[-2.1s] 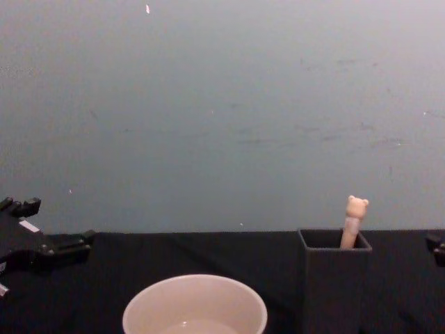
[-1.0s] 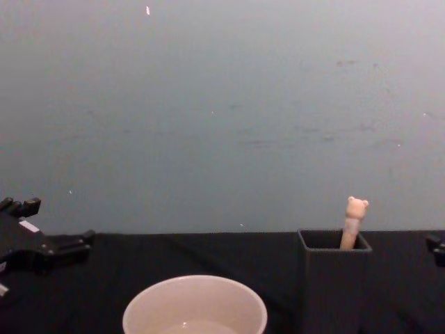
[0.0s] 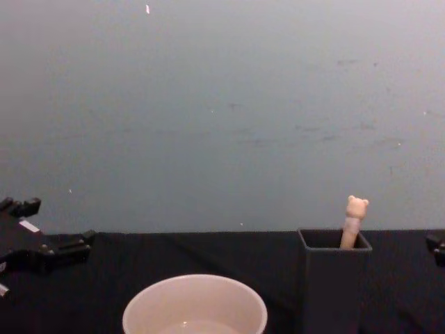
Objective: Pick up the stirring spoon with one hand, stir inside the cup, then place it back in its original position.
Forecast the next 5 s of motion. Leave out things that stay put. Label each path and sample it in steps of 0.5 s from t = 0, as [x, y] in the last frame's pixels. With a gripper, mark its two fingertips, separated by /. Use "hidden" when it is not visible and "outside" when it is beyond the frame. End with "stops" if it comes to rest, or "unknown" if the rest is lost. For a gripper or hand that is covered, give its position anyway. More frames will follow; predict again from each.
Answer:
spoon with pink bear handle: [341, 268] [341, 268] [341, 268] [341, 268] [341, 268] [341, 268] [341, 268] [341, 268] [341, 258] [342, 215] [340, 148]
robot's right gripper: [435, 242]/outside [433, 237]/outside [410, 213]/outside [363, 220]/[400, 208] [332, 219]/[368, 206] [326, 221]/[360, 207] [328, 219]/[356, 208] [338, 216]/[350, 211] [340, 212]/[348, 209] [341, 166]/[349, 162] [350, 86]/[359, 82]

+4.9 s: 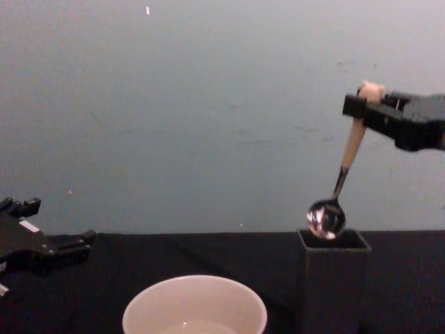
spoon with pink bear handle: [346, 161] [306, 122] [236, 179] [205, 234] [199, 261] [209, 270] [225, 278] [208, 290] [194, 277] [189, 277] [187, 279]
robot's right gripper: [351, 102]/[360, 98] [315, 50]/[324, 46] [219, 129]/[229, 122] [191, 181]/[201, 173] [187, 211]/[197, 203] [195, 218]/[205, 209] [220, 225]/[229, 215] [187, 240]/[197, 229] [172, 227]/[183, 218] [209, 224]/[218, 215] [203, 238]/[213, 228]

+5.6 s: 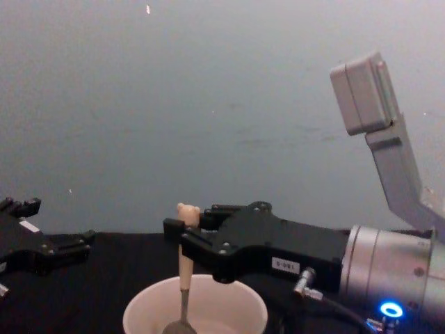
spoon with pink bear handle: [184, 282] [199, 285] [213, 288] [192, 284] [192, 282] [214, 282] [214, 283] [182, 285] [207, 271] [218, 250] [249, 187]
robot's right gripper: [172, 227]/[183, 218] [206, 217]/[216, 209] [214, 226]/[224, 217] [173, 236]/[183, 227] [181, 215]/[192, 207] [214, 215]/[224, 208] [202, 238]/[212, 228] [171, 230]/[182, 221] [196, 218]/[206, 210] [207, 197]/[217, 190] [242, 129]/[252, 123]

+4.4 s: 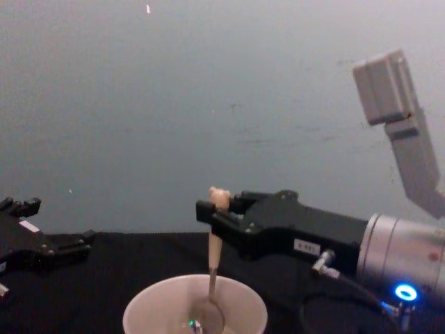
spoon with pink bear handle: [213, 263] [236, 197] [302, 145] [310, 181] [319, 217] [326, 253] [325, 263] [325, 264] [333, 267] [338, 269] [339, 269]
robot's right gripper: [204, 209]/[214, 201] [233, 139]/[243, 133] [305, 87]/[315, 82] [352, 92]/[361, 87] [336, 145]/[344, 140] [319, 200]/[328, 195] [317, 212]/[325, 207] [310, 214]/[328, 203] [302, 218]/[336, 198] [320, 165]/[361, 150] [384, 189]/[438, 179]

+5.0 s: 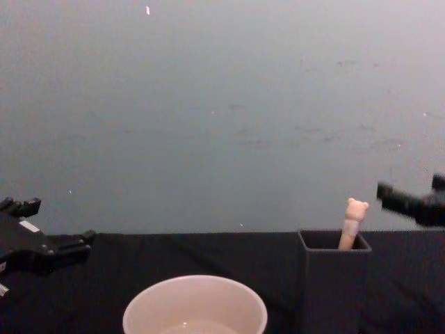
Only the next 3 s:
robot's right gripper: [384, 189]/[438, 179] [374, 248]/[426, 236] [376, 242]/[427, 231] stops

